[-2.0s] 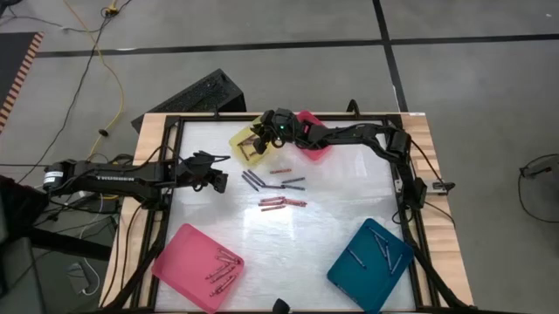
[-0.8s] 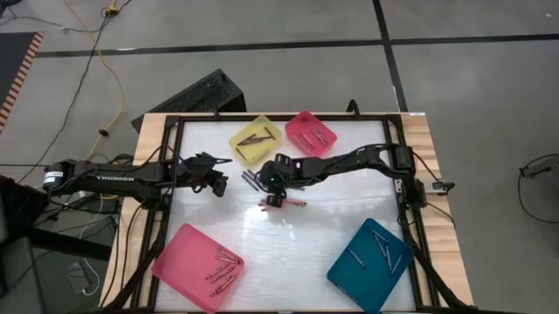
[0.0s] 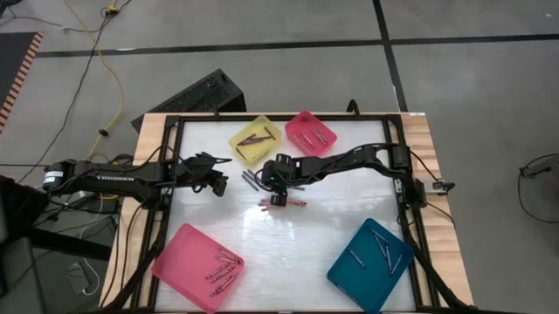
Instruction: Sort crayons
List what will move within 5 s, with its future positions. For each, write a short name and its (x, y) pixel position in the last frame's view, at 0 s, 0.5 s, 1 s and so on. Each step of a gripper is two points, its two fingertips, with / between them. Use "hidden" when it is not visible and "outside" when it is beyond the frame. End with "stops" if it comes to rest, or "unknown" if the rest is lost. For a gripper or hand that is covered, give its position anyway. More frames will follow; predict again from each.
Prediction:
robot's right gripper: (269, 185)/(270, 181) (271, 188)/(272, 184) (274, 189)/(274, 188) (273, 190)/(273, 190) (259, 180)/(259, 179) (252, 146)/(252, 146) (254, 137)/(254, 137) (257, 137)/(258, 137) (257, 138)/(259, 136) (249, 154)/(251, 151) (252, 178)/(254, 175)

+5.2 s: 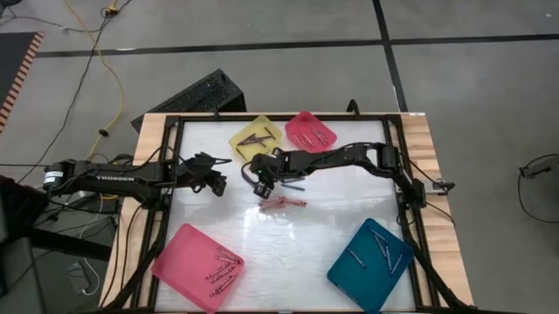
robot's right gripper: (260, 176)/(262, 173) (261, 174)/(262, 171) (263, 175)/(264, 172) (261, 175)/(262, 172) (261, 180)/(262, 177) (265, 179)/(265, 179) (265, 175)/(265, 175) (280, 192)/(280, 192) (321, 242)/(321, 242) (357, 269)/(357, 269) (376, 266)/(377, 266)

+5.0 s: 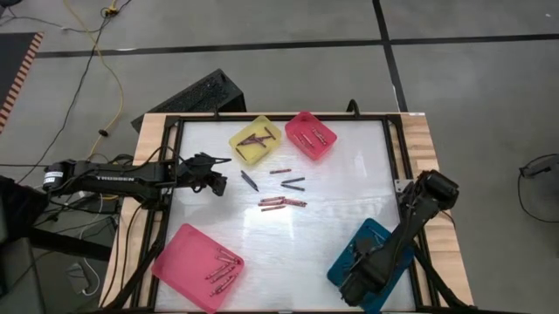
robot's right gripper: (376, 266)/(377, 266) (373, 265)/(375, 265) (369, 268)/(375, 267) (371, 262)/(377, 260) (342, 222)/(347, 219) (306, 182)/(309, 177) (294, 176)/(296, 171) (294, 186)/(296, 181) (295, 195)/(297, 190) stops

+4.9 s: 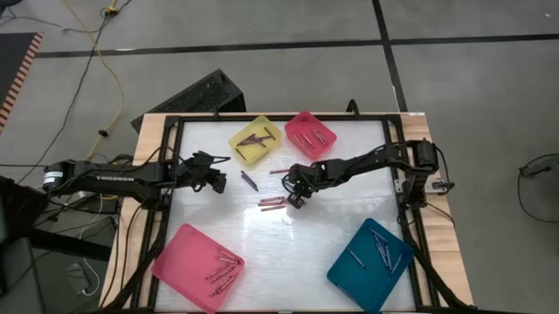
blue crayon: hidden (300, 188) (313, 225) (344, 257) hidden hidden hidden hidden hidden hidden hidden
robot's right gripper: (299, 194)/(299, 194) (300, 188)/(300, 188) (315, 233)/(315, 233) (357, 267)/(357, 267) (376, 258)/(376, 257) (377, 252)/(377, 252) (377, 251)/(378, 251) (375, 259)/(375, 259) (372, 260)/(377, 258) (347, 246)/(351, 243) (320, 207)/(322, 203)

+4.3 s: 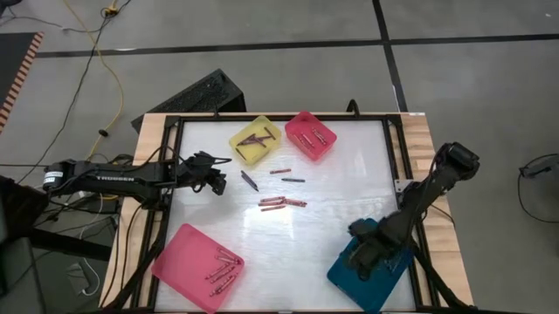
red crayon: (280, 171) (280, 171) (280, 171) (280, 171) (280, 171) (280, 171) (280, 170) (279, 166) (278, 163) (277, 160) (276, 158)
robot's right gripper: (359, 258)/(364, 256) (330, 218)/(333, 215) (307, 190)/(309, 186) (296, 188)/(300, 177) (298, 184)/(301, 173) (296, 184)/(299, 175) (300, 182)/(302, 178) (301, 185)/(301, 184) (295, 193)/(295, 193) (306, 216)/(306, 216) (347, 255)/(347, 255)

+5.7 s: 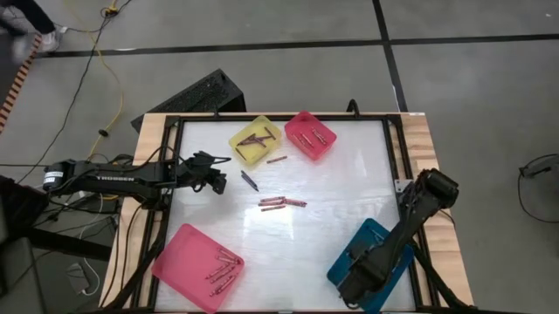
robot's right gripper: (378, 274)/(378, 274) (373, 276)/(373, 275) (373, 278)/(376, 277) (365, 282)/(369, 279) (333, 227)/(337, 224) (306, 206)/(308, 201) (295, 205)/(296, 201) (296, 207)/(297, 203) (296, 207)/(297, 202) (299, 208)/(300, 204) (300, 207)/(300, 205)

